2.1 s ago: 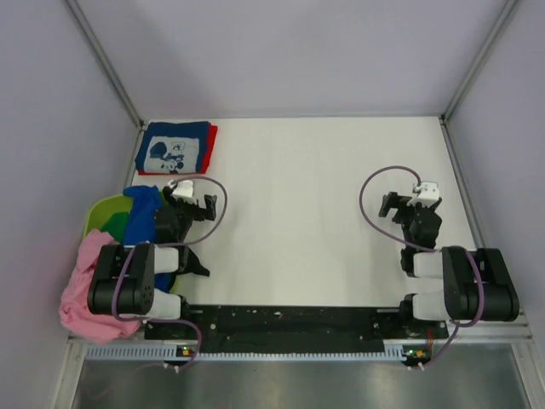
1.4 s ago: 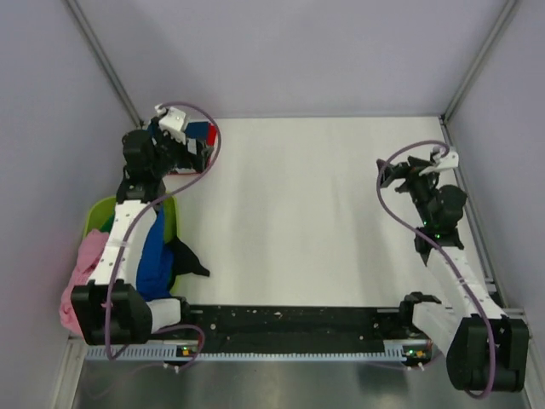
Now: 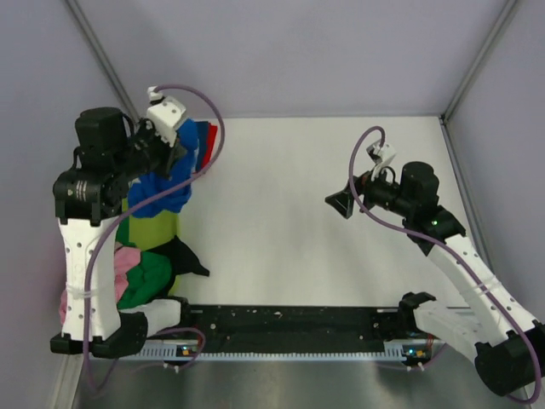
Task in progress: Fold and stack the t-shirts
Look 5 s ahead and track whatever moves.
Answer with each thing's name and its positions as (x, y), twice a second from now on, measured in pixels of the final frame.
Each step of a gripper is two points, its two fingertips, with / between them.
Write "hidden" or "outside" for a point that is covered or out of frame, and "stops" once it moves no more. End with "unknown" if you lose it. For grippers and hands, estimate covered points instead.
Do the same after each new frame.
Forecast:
blue panda-print t-shirt: (162, 170) (274, 213) (268, 216) (269, 216) (271, 214) (293, 208) (327, 199) (341, 195) (339, 193) (298, 161) (225, 174)
robot's left gripper: (184, 149)/(184, 149) (269, 157)/(269, 157) (215, 147)/(231, 152) (158, 174)/(183, 181) (157, 182)/(182, 190) (133, 165)/(165, 173) (246, 175)/(259, 192) (294, 218)/(301, 236) (291, 214)/(292, 216) (240, 141)/(240, 141) (139, 98)/(139, 98)
robot's right gripper: (326, 198)/(347, 183) (324, 202)/(344, 187) (282, 258)/(293, 231) (261, 284)/(267, 256) (269, 266)/(269, 265) (249, 154)/(249, 154) (398, 149)/(399, 149) (399, 156)/(399, 156) (402, 149)/(403, 149) (416, 120)/(417, 120) (386, 138)/(387, 137)

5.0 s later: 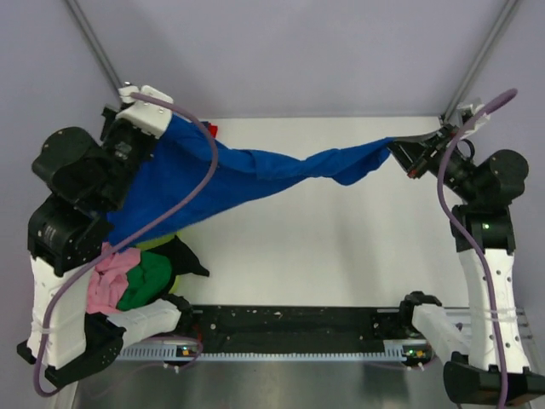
blue panda-print t-shirt: (220, 175) (299, 217) (313, 221) (321, 226) (321, 225) (332, 218) (361, 212) (361, 218) (353, 221) (340, 226) (333, 224)
robot's left gripper: (150, 103)/(150, 103) (301, 207)/(301, 218) (294, 210)/(296, 235) (234, 240)/(241, 258) (232, 246)/(238, 258) (236, 245)/(236, 245) (263, 235)/(263, 256) (319, 265)/(309, 284) (312, 265)/(312, 265) (250, 224)/(250, 224) (239, 233)/(239, 233)
robot's right gripper: (385, 137)/(385, 137) (369, 133)/(370, 133) (367, 141)/(386, 145) (327, 216)/(342, 213) (339, 233)/(340, 232) (353, 193)/(354, 193) (357, 178)/(358, 177) (363, 187)/(364, 187) (366, 188)/(367, 187) (316, 239)/(328, 228) (316, 234)/(332, 227)

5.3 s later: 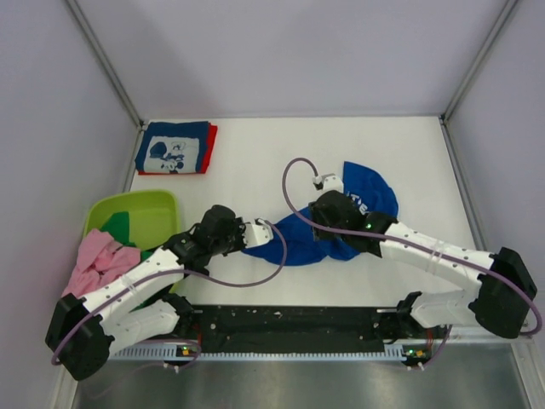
blue panda-print t-shirt: (329, 222) (329, 222) (317, 163) (305, 181) (295, 216) (290, 163) (303, 137) (295, 210) (294, 210) (296, 205) (304, 192)
robot's left gripper: (241, 235)/(241, 235) (238, 231)/(238, 231) (189, 140)/(189, 140) (103, 133)/(103, 133) (147, 123)/(147, 123) (169, 75)/(169, 75) (191, 147)/(191, 147) (183, 194)/(183, 194) (183, 205)/(183, 205) (188, 213)/(188, 213) (210, 233)/(210, 233)
robot's right gripper: (312, 227)/(324, 224) (324, 219)/(324, 219) (394, 127)/(395, 126) (468, 125)/(470, 124) (410, 104)/(411, 103) (399, 54)/(400, 54) (347, 191)/(347, 190) (316, 283)/(316, 259) (377, 198)/(399, 202) (378, 192)/(379, 192) (375, 152)/(395, 155)

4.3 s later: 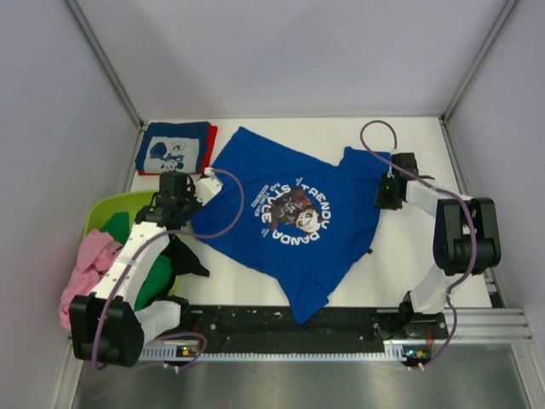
blue panda-print t-shirt: (293, 210) (301, 197) (304, 192) (304, 192) (305, 190) (304, 192) (297, 199) (295, 203) (296, 206) stops
robot's left gripper: (183, 208)/(183, 208) (206, 225)/(206, 225) (212, 236)/(212, 236) (213, 242)/(213, 242) (208, 242)/(208, 242) stops
robot's right gripper: (376, 205)/(380, 206) (372, 136)/(383, 138) (388, 199)/(409, 205) (385, 249)/(391, 253) (397, 232)/(398, 233) (389, 231)/(390, 231) (339, 258)/(345, 257) (309, 282)/(321, 269) (315, 258)/(325, 251) (350, 260)/(361, 262) (351, 269)/(353, 269)

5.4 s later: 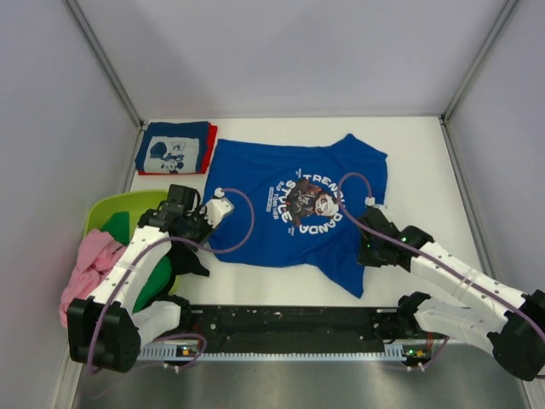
blue panda-print t-shirt: (297, 207) (295, 196) (292, 186) (289, 194) (288, 210) (289, 209) (292, 207) (295, 202) stops
robot's left gripper: (205, 243)/(205, 243) (197, 231)/(197, 231) (177, 184)/(177, 184) (179, 205)/(179, 205) (177, 206)/(177, 206) (179, 206)/(179, 206) (194, 208)/(194, 208) (202, 212)/(202, 212) (196, 211)/(196, 211) (196, 210)/(196, 210) (191, 209)/(191, 209)
robot's right gripper: (360, 259)/(361, 259) (376, 222)/(377, 222) (384, 166)/(385, 165) (258, 253)/(258, 251) (293, 251)/(309, 236) (349, 236)/(359, 239) (366, 213)/(367, 214) (290, 195)/(297, 193) (315, 209)/(333, 201) (332, 231)/(348, 221) (340, 225)/(341, 225)

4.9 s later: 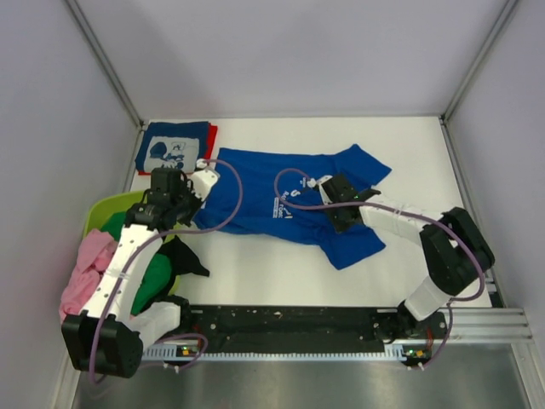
blue panda-print t-shirt: (295, 199) (300, 186) (291, 209) (291, 213) (291, 201) (296, 201) (297, 200) (297, 199) (297, 199) (297, 200) (297, 206)
robot's left gripper: (192, 209)/(192, 209) (154, 167)/(154, 167) (90, 148)/(90, 148) (145, 105)/(145, 105) (193, 125)/(193, 125) (204, 136)/(204, 136) (210, 138)/(210, 138) (213, 139)/(213, 139) (213, 140)/(213, 140) (211, 140)/(211, 140) (204, 144)/(204, 144)
robot's right gripper: (339, 226)/(339, 225) (400, 163)/(401, 162) (474, 179)/(476, 178) (424, 90)/(426, 90) (377, 131)/(378, 131) (375, 135)/(376, 135) (367, 139)/(383, 146) (356, 159)/(365, 165) (360, 162)/(360, 162) (368, 154)/(369, 155) (385, 164)/(385, 165)

